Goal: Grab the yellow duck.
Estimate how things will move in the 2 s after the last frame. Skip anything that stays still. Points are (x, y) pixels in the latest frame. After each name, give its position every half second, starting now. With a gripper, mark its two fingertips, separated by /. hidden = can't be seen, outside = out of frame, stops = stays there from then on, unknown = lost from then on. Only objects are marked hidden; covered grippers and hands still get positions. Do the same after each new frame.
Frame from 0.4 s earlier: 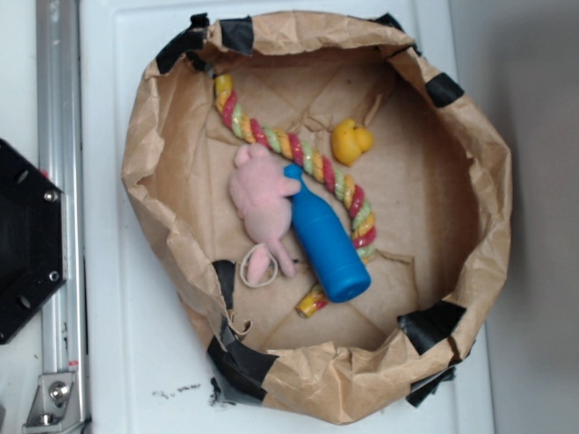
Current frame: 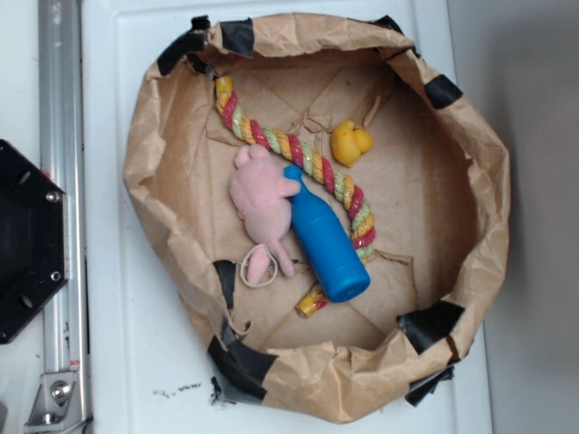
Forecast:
black robot gripper: outside outside (327, 127)/(377, 102) (327, 139)/(375, 113) (326, 151)/(374, 125)

